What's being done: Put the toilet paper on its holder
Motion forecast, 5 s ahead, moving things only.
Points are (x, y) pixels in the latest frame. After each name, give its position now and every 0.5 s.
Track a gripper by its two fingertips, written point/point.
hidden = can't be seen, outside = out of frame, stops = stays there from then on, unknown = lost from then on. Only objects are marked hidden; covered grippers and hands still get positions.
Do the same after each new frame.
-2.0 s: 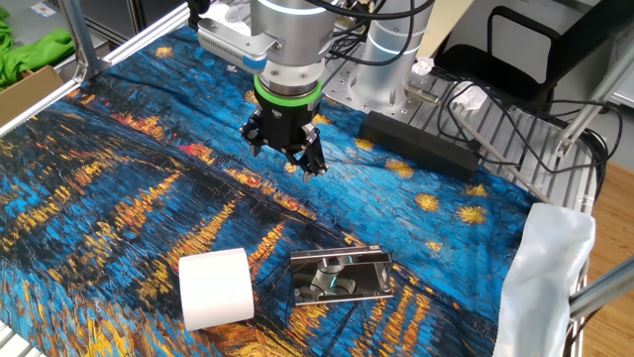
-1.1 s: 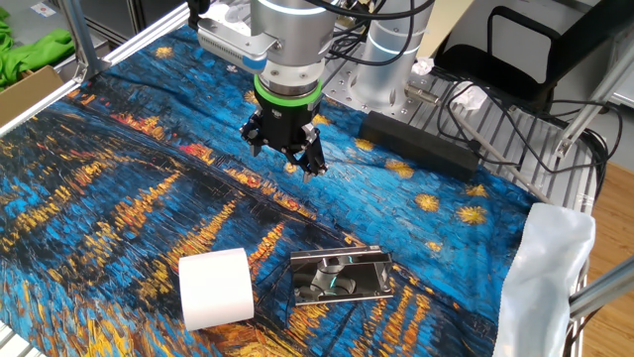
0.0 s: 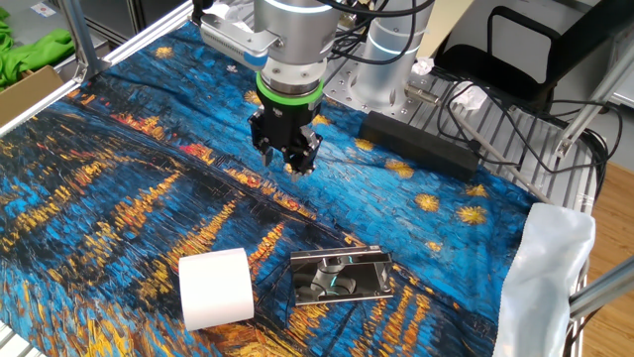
gripper: (293, 177)/(269, 163) (284, 174)/(278, 170) (281, 173)/(281, 173) (280, 177)/(280, 177) (275, 184)/(275, 184) (265, 194)/(265, 194) (255, 203)/(255, 203) (252, 215)/(252, 215) (248, 222)/(248, 222) (241, 231)/(241, 231) (235, 236)/(235, 236)

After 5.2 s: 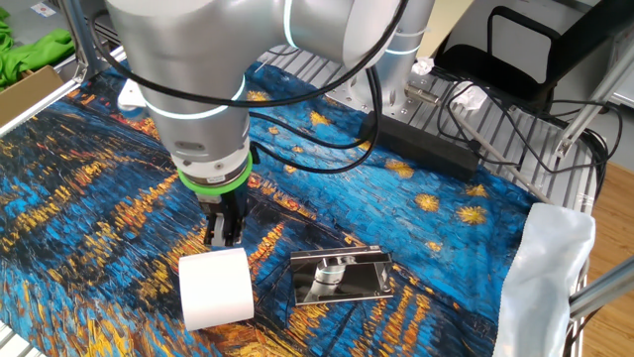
gripper: (234, 239)/(234, 239) (236, 238)/(236, 238) (235, 239)/(235, 239) (236, 238)/(236, 238) (236, 239)/(236, 239) (236, 239)/(236, 239) (236, 239)/(236, 239) (236, 240)/(236, 240) (234, 247)/(235, 237) (229, 262)/(231, 240) (223, 282)/(225, 239)

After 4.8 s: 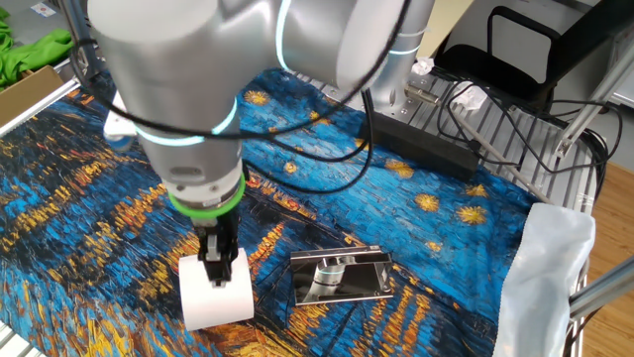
gripper: (225, 276)/(228, 242) (222, 288)/(221, 242) (221, 299)/(216, 254) (218, 309)/(211, 252) (216, 311)/(208, 255) (216, 314)/(209, 258) (216, 315)/(209, 260) (218, 315)/(207, 261) stops

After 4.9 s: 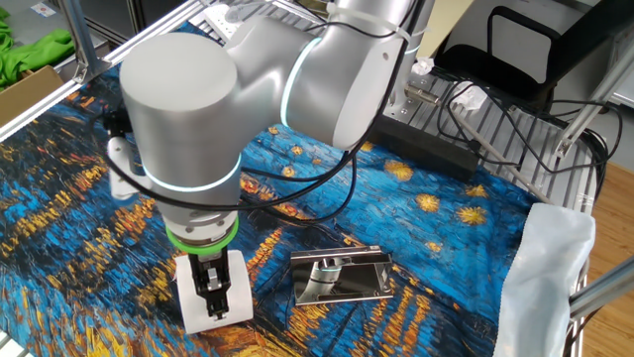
white toilet paper roll: (214, 291) (215, 291) (217, 286) (232, 282) (248, 279) (260, 276) (269, 274) (277, 273) (286, 271) (295, 269) (309, 266)
gripper: (218, 311)/(207, 266) (219, 309)/(207, 265) (222, 303)/(208, 259) (231, 299)/(219, 256) (249, 298)/(237, 254) (266, 291)/(251, 248) (279, 287)/(263, 246) (286, 286)/(270, 245) (296, 284)/(280, 244) (306, 281)/(290, 242) (317, 278)/(301, 239)

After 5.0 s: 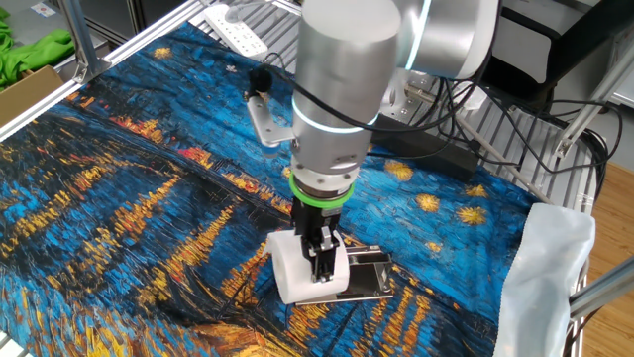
white toilet paper roll: (309, 266) (311, 263) (314, 259) (313, 258) (311, 257) (314, 255) (314, 252) (311, 249) (312, 245) stops
shiny metal toilet paper holder: (341, 276) (341, 271) (342, 267) (342, 265) (342, 264) (343, 263) stops
gripper: (317, 278)/(301, 239) (321, 273)/(305, 236) (322, 270)/(306, 233) (318, 269)/(303, 232) (317, 271)/(302, 233) (320, 271)/(304, 234) (321, 253)/(307, 216) (319, 260)/(304, 222) stops

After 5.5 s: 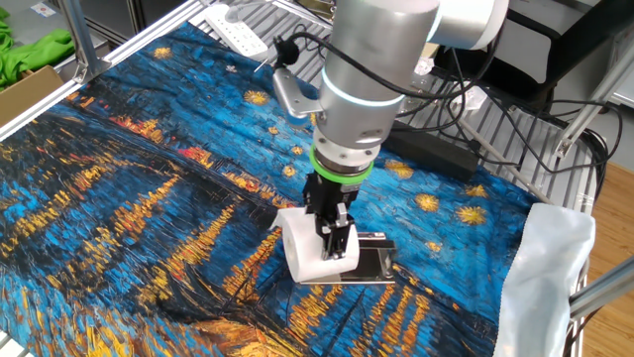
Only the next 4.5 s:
white toilet paper roll: (320, 244) (327, 247) (335, 249) (344, 248) (350, 246) (356, 243) stops
gripper: (329, 256)/(313, 218) (336, 260)/(320, 222) (344, 262)/(329, 225) (354, 261)/(339, 223) (362, 256)/(346, 219) (368, 255)/(352, 218) (369, 255)/(354, 219) (368, 257)/(355, 219) (368, 257)/(356, 216) (371, 257)/(354, 212)

